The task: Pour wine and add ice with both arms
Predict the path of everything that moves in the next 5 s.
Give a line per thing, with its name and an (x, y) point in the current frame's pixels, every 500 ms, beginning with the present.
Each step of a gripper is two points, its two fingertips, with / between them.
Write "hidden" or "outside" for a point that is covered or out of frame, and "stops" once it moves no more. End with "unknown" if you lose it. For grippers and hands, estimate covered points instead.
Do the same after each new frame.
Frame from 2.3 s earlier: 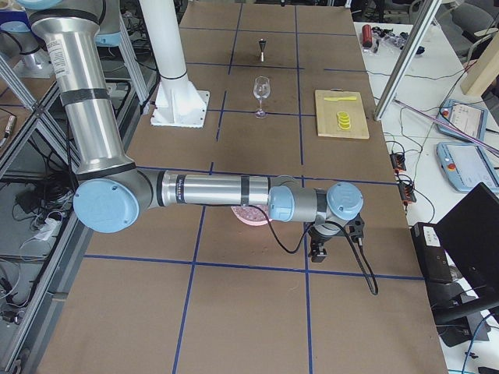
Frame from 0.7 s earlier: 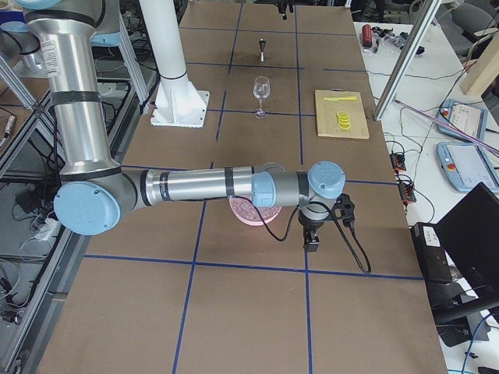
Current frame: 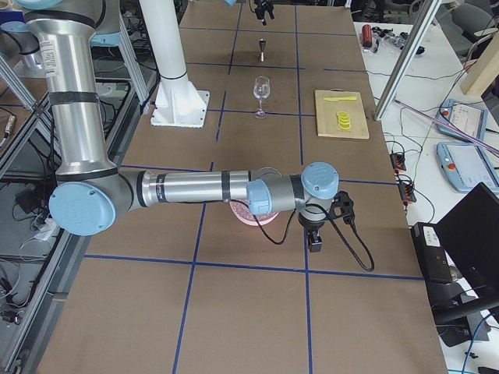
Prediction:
robot's left gripper: (271, 19)/(264, 25) (265, 29)/(258, 35) (260, 37)/(254, 44) (258, 40)/(252, 48) (256, 43)/(251, 50) (258, 44)/(254, 51) (260, 45)/(257, 52) (261, 47)/(259, 55) (263, 47)/(261, 53) stops

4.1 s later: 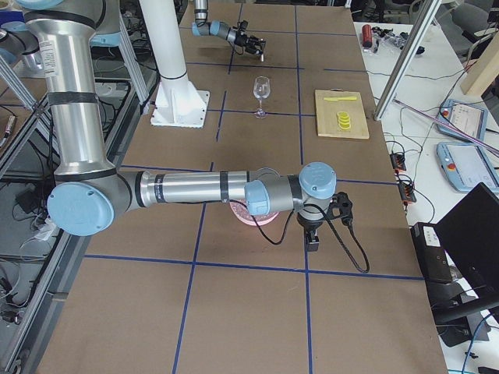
steel jigger: (262, 50) (262, 50) (262, 50) (262, 49) (263, 46) (262, 53) (261, 60) (261, 63) (262, 65) (263, 66) (266, 65)
robot's left gripper: (263, 47)/(261, 53) (264, 48)/(262, 53) (264, 51)/(263, 53) (264, 51)/(264, 53) (265, 48)/(264, 50) (265, 53)/(263, 55) (264, 63)/(263, 66) (266, 67)/(264, 70) (267, 69)/(265, 73) (270, 69)/(268, 73) (274, 65)/(271, 68)
robot's right gripper: (304, 219)/(309, 245) (304, 219)/(309, 245) (304, 219)/(308, 246) (304, 219)/(308, 246) (304, 217)/(309, 243) (304, 212)/(308, 239) (303, 212)/(308, 238) stops

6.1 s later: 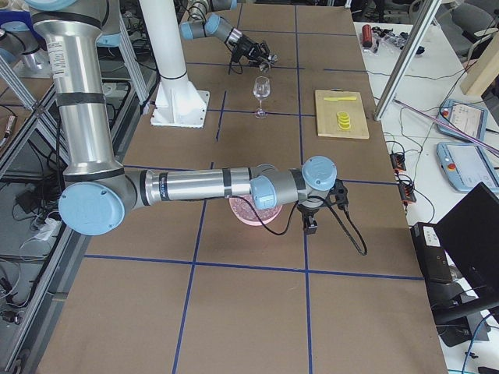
steel jigger: (269, 63) (269, 58) (270, 53) (269, 50) (269, 49) (267, 49) stops
robot's left gripper: (274, 64)/(271, 67) (274, 58)/(271, 62) (272, 54)/(270, 57) (272, 51)/(271, 53) (270, 49)/(269, 50) (269, 51)/(268, 53) (268, 53)/(267, 55) (268, 54)/(267, 55) (268, 53)/(266, 56) (266, 48)/(261, 54) (263, 41)/(257, 48)

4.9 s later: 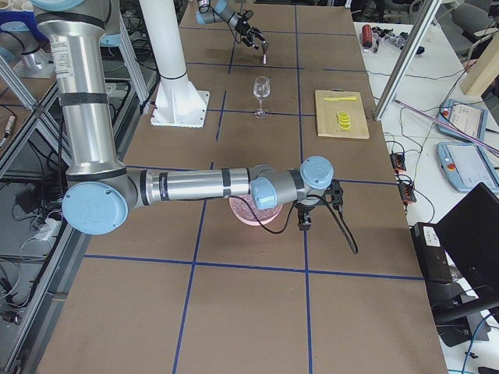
clear ice cube: (253, 210) (253, 210) (253, 210) (253, 210) (253, 210) (253, 210) (254, 207) (257, 189) (263, 154) (267, 124) (265, 107)
robot's left gripper: (263, 41)/(257, 49) (259, 33)/(253, 40) (264, 23)/(257, 29) (276, 13)/(268, 17) (279, 10)/(273, 14) stops
robot's right gripper: (297, 200)/(300, 224) (299, 194)/(301, 218) (286, 181)/(287, 204) (267, 177)/(266, 200) (265, 186)/(259, 206) (262, 191)/(255, 210) (260, 194)/(255, 210) (259, 199)/(257, 203) (269, 164)/(268, 169) (274, 108)/(272, 113) (266, 75)/(263, 80)

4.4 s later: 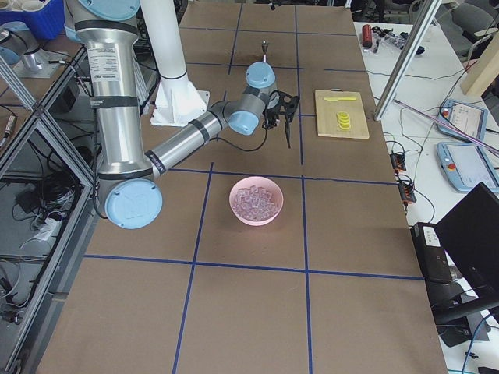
clear ice cube: (267, 128) (265, 111) (263, 94) (262, 85) hidden hidden (262, 93) stops
robot's right gripper: (275, 120)/(274, 125) (267, 80)/(265, 84) (263, 70)/(261, 74) (266, 66)/(259, 78) (271, 78)/(261, 95) (285, 122)/(278, 140) (294, 161)/(292, 182) (294, 195)/(298, 218) (291, 211)/(295, 236) (290, 212)/(294, 237) (291, 207)/(295, 232)

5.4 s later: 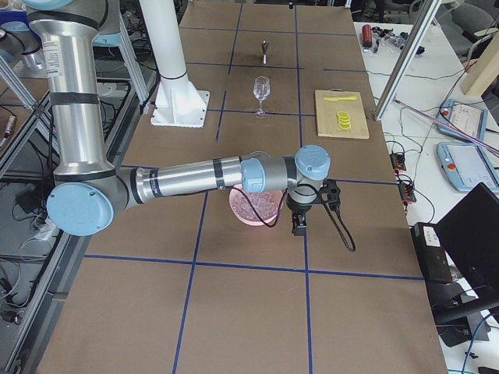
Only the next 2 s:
robot's left gripper: (293, 3)/(289, 9) (290, 2)/(286, 8) (284, 3)/(279, 9) (278, 5)/(274, 11) (276, 3)/(273, 8)

